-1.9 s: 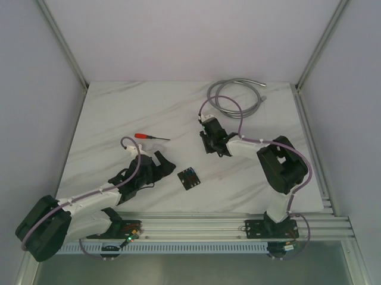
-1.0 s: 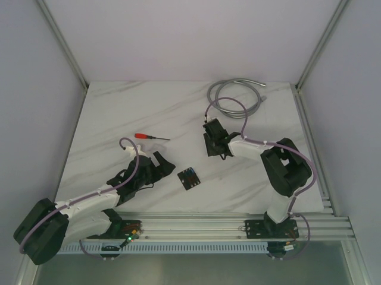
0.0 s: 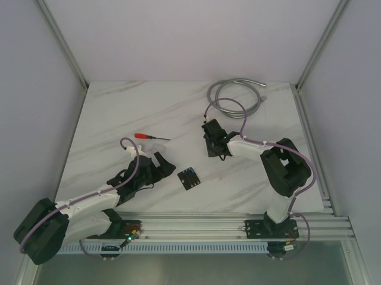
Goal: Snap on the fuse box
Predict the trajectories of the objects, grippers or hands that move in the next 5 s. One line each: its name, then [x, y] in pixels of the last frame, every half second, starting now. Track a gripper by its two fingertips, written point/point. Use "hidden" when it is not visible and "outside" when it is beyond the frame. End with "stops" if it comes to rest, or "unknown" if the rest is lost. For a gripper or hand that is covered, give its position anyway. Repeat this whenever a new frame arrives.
small red fuse: hidden [213, 165] [213, 166] [213, 166] hidden hidden hidden hidden hidden [195, 171] [197, 174]
robot's left gripper: [160, 173]/[174, 166] [162, 174]/[176, 168] [162, 174]/[176, 168] [164, 174]/[178, 169] [175, 168]/[187, 166] [185, 164]/[192, 165] [189, 162]/[193, 163] [192, 162]/[193, 162] [191, 160]/[191, 160] [195, 170]/[195, 170] [199, 178]/[199, 178]
robot's right gripper: [211, 153]/[215, 152] [210, 162]/[214, 161] [208, 164]/[214, 162] [210, 163]/[214, 161] [206, 158]/[210, 158] [194, 157]/[198, 157] [192, 159]/[196, 159] [190, 159]/[194, 159] [193, 158]/[201, 156] [198, 166]/[203, 158] [197, 176]/[198, 170]

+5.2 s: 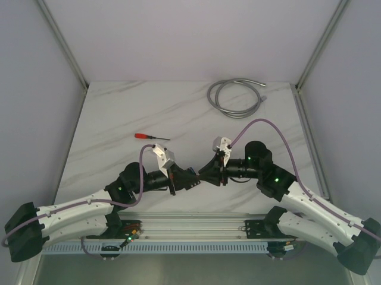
robot's left gripper: [199, 178]/[199, 178] [197, 175]/[198, 177] [174, 163]/[185, 166] [161, 170]/[178, 167] [161, 173]/[177, 167] stops

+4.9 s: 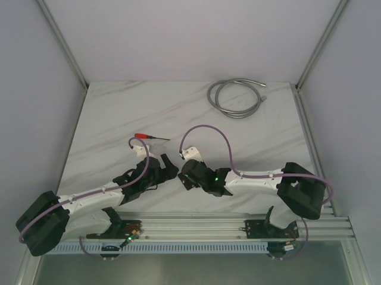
robot's left gripper: [161, 174]/[177, 168] [161, 174]/[177, 168] [161, 174]/[177, 168] [161, 174]/[177, 169] [166, 177]/[180, 172] [173, 181]/[183, 178] [176, 182]/[185, 180] [179, 182]/[186, 180] [182, 184]/[187, 182] stops

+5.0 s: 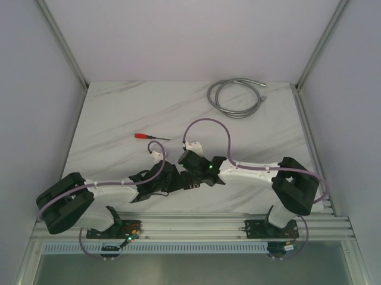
robot's left gripper: [183, 185]/[187, 183] [182, 183]/[186, 182] [178, 179]/[184, 177] [150, 161]/[166, 154] [149, 151]/[166, 144] [145, 156]/[161, 149] [145, 157]/[157, 152] [147, 154]/[158, 151] [176, 163]/[188, 167] [181, 172]/[191, 178] [181, 175]/[192, 180]
robot's right gripper: [197, 178]/[197, 178] [195, 176]/[195, 176] [194, 175]/[195, 174] [187, 161]/[200, 155] [197, 164]/[215, 156] [200, 168]/[218, 161] [196, 179]/[213, 170] [196, 179]/[213, 171] [207, 173]/[226, 167] stops

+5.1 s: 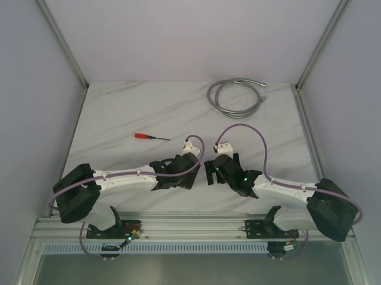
black fuse box base: [185, 179] [185, 179] [185, 179] [185, 179] [185, 179] [185, 179] [185, 180] [187, 180] [195, 180] stops
clear plastic fuse box cover: hidden hidden hidden hidden [185, 178] [186, 178] [186, 178] [187, 177] [195, 177] stops
robot's left gripper: [181, 175]/[192, 180] [180, 177]/[191, 181] [179, 176]/[193, 182] [175, 170]/[185, 172] [181, 170]/[188, 171] [179, 173]/[187, 174] [180, 176]/[186, 176] [182, 177]/[186, 176] [188, 175]/[193, 175] [150, 153]/[168, 147] [94, 160]/[111, 149]
robot's right gripper: [209, 174]/[227, 169] [208, 175]/[227, 169] [203, 176]/[221, 170] [189, 169]/[203, 165] [193, 171]/[200, 169] [191, 172]/[198, 170] [190, 177]/[194, 176] [191, 176]/[193, 176] [196, 172]/[201, 171] [235, 139]/[255, 141] [259, 143]/[279, 148]

